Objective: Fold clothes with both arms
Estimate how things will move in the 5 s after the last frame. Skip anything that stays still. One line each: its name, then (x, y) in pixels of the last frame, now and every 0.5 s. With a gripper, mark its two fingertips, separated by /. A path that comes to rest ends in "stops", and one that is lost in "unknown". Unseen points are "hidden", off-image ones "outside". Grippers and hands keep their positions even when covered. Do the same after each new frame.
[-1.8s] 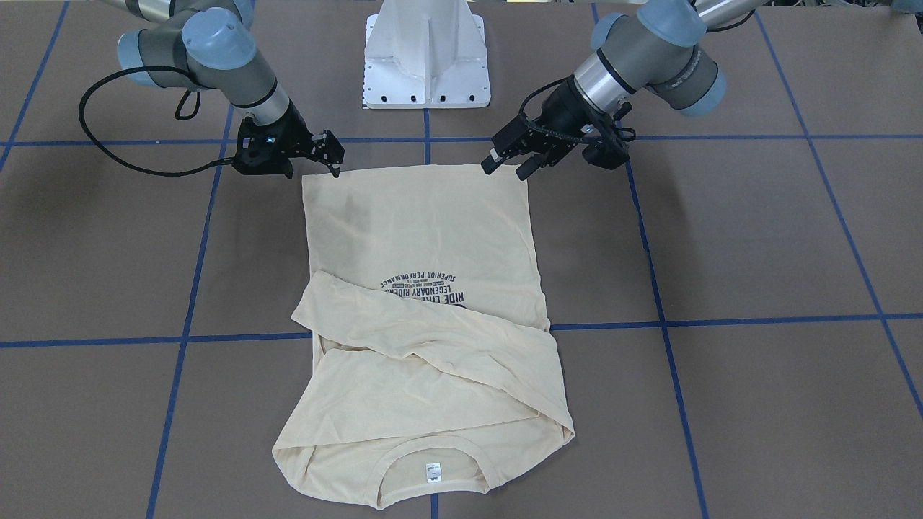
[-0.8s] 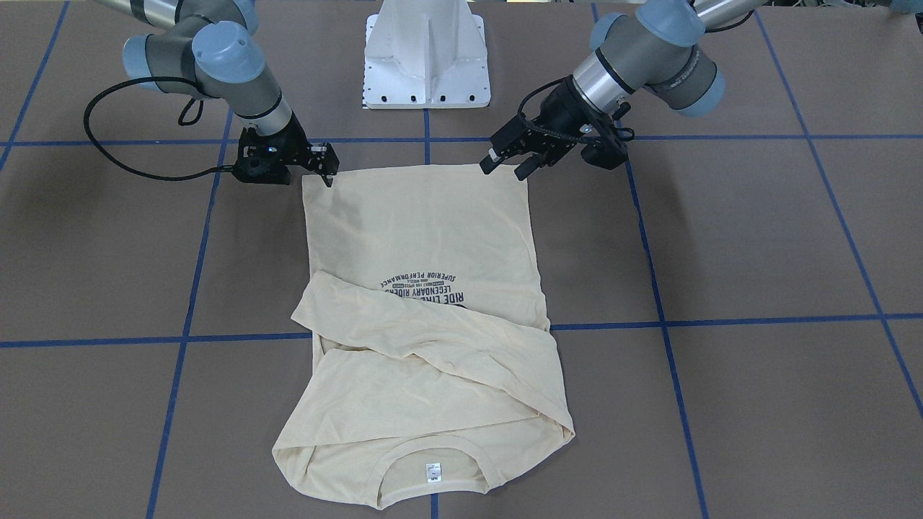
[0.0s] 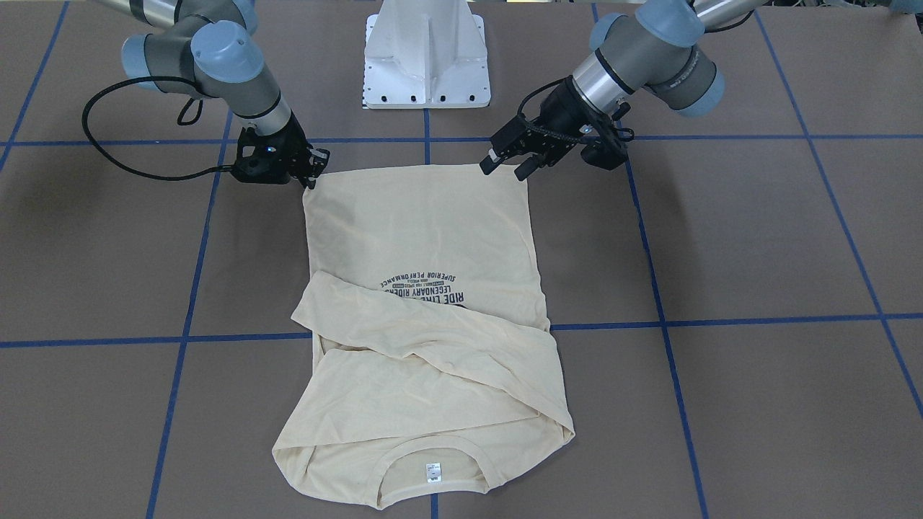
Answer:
robot's left gripper: (514, 179)/(482, 172) (514, 178)/(483, 172) (499, 166)/(467, 165) (509, 156)/(472, 159) (526, 166)/(486, 169) (536, 171)/(496, 175) (535, 174)/(498, 178) (534, 177)/(500, 181) (529, 179)/(503, 182) stops

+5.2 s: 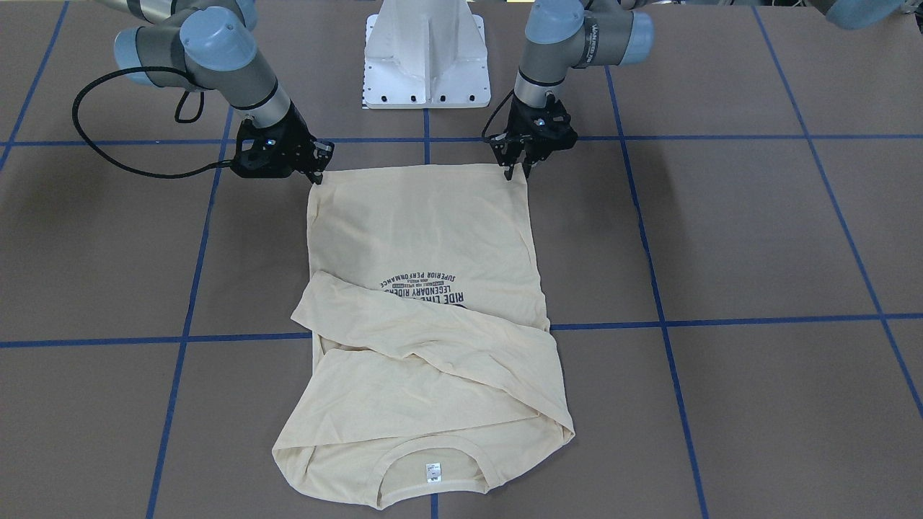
cream long-sleeve shirt: (424, 340) (424, 335) (423, 330) (421, 319) (412, 290) (412, 283) (412, 293) (413, 301) (414, 309) (413, 319) (412, 330)
robot's left gripper: (524, 176)/(503, 179) (511, 173)/(510, 173) (511, 170)/(510, 170) (507, 155)/(507, 155) (500, 131)/(499, 131) (498, 113)/(498, 113) (494, 125)/(494, 125) (517, 154)/(517, 154) (544, 177)/(543, 177) (547, 210)/(546, 210) (565, 236)/(565, 236)
robot's right gripper: (320, 183)/(320, 183) (321, 182)/(320, 182) (321, 172)/(321, 172) (314, 144)/(313, 144) (307, 126)/(306, 126) (309, 124)/(308, 124) (303, 150)/(303, 150) (290, 189)/(289, 189) (264, 218)/(263, 218) (258, 241)/(257, 241) (262, 267)/(261, 267)

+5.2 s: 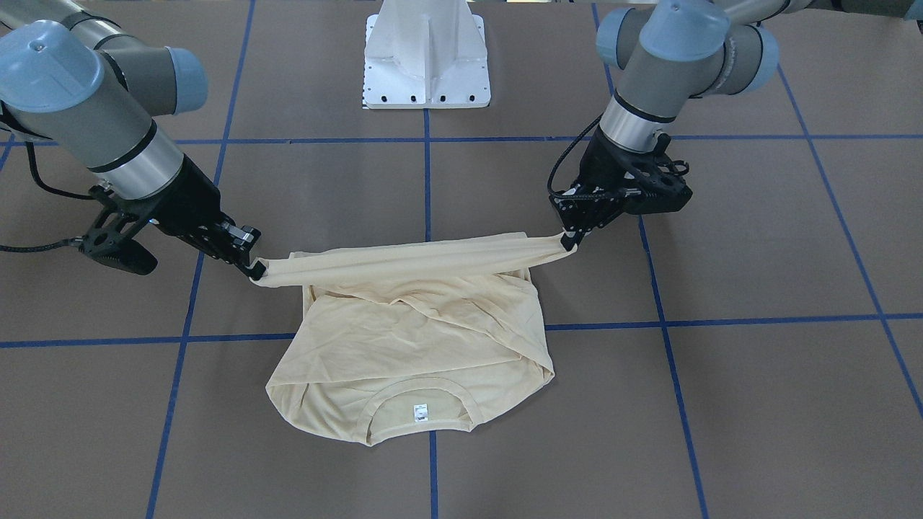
robot's left gripper: (568, 243)/(567, 243) (564, 274)/(563, 274) (565, 283)/(565, 283) (560, 312)/(559, 312) (560, 325)/(559, 325) (554, 341)/(554, 341) (550, 353)/(550, 353) (550, 362)/(550, 362) (555, 366)/(554, 366) (557, 369)/(556, 369) (561, 376)/(561, 377)
robot's right gripper: (261, 275)/(260, 275) (257, 309)/(256, 309) (261, 324)/(260, 324) (258, 331)/(258, 331) (266, 351)/(265, 350) (275, 366)/(274, 366) (288, 378)/(288, 377) (279, 391)/(278, 391) (260, 406)/(260, 406) (265, 405)/(264, 405) (267, 403)/(267, 403)

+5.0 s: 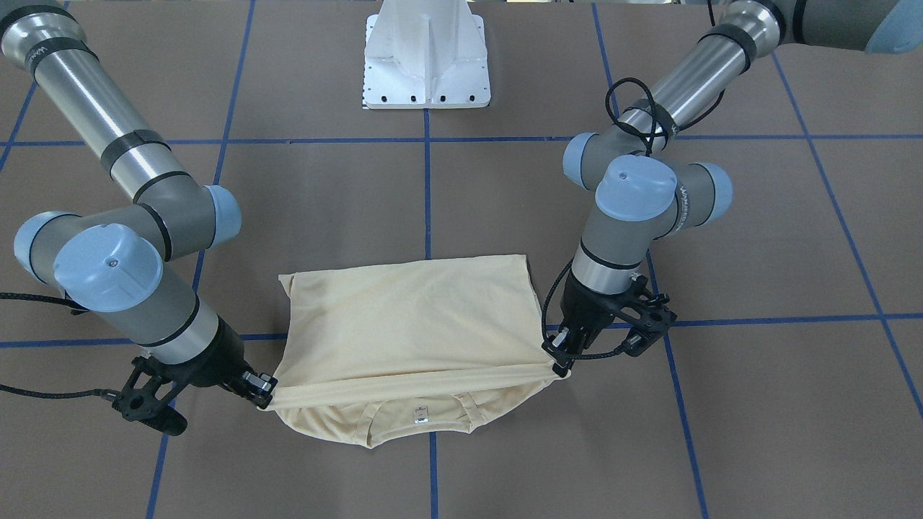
cream long-sleeve shirt: (412, 346) (412, 347) (412, 347) (412, 347) (412, 347) (412, 347) (412, 347) (412, 347) (414, 337) (418, 316) (422, 283)
robot's left gripper: (561, 376)/(561, 377) (565, 380)/(564, 381) (560, 379)/(560, 379) (574, 366)/(548, 387) (572, 354)/(537, 380) (567, 349)/(532, 374) (566, 346)/(530, 371) (571, 346)/(535, 371) (573, 346)/(537, 371) stops
robot's right gripper: (267, 403)/(267, 403) (267, 403)/(267, 402) (277, 404)/(261, 398) (289, 406)/(243, 388) (300, 358)/(254, 346) (310, 301)/(266, 294) (321, 289)/(278, 283) (326, 289)/(292, 281) (314, 285)/(311, 284) (337, 248)/(334, 247) (395, 164)/(392, 163)

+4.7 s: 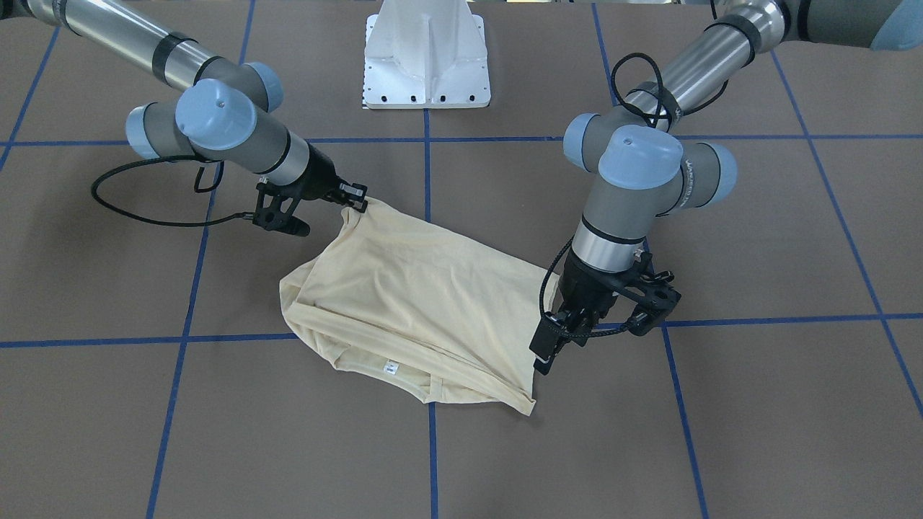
cream long-sleeve shirt: (420, 306) (425, 264) (430, 221) (431, 212) stops
robot's left gripper: (575, 346)/(540, 372) (582, 342)/(548, 367) (589, 337)/(555, 361) (579, 307)/(544, 325) (542, 233)/(509, 244) (545, 224)/(514, 235) (554, 237)/(526, 249) (555, 241)/(528, 253) stops
robot's right gripper: (363, 212)/(360, 211) (413, 129)/(410, 129) (433, 104)/(416, 102) (424, 148)/(385, 143) (403, 180)/(363, 175) (396, 187)/(356, 183) stops

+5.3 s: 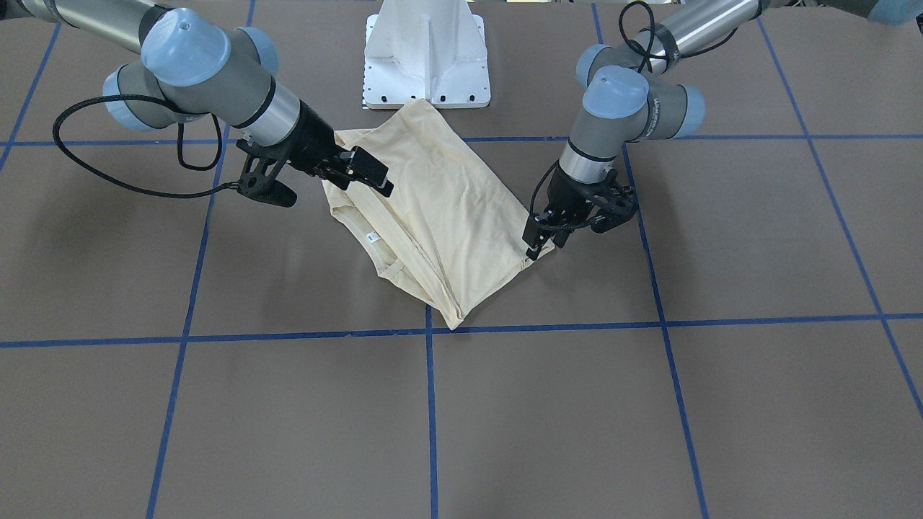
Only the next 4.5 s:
cream long-sleeve shirt: (431, 212) (431, 212) (431, 212) (435, 219) (443, 234) (451, 249) (456, 258) (461, 266) (465, 275) (466, 275)
robot's left gripper: (555, 247)/(530, 258) (555, 248)/(530, 259) (551, 250)/(532, 258) (541, 254)/(541, 255) (550, 281)/(549, 282) (540, 334)/(540, 334) (525, 358)/(525, 358) (541, 375)/(541, 375) (554, 369)/(536, 383) (587, 326)/(548, 345)
robot's right gripper: (390, 193)/(351, 187) (390, 193)/(351, 187) (389, 194)/(350, 188) (387, 195)/(348, 189) (374, 206)/(335, 199) (363, 214)/(324, 207) (357, 217)/(318, 210) (357, 218)/(318, 212) (362, 220)/(320, 218) (391, 218)/(342, 222)

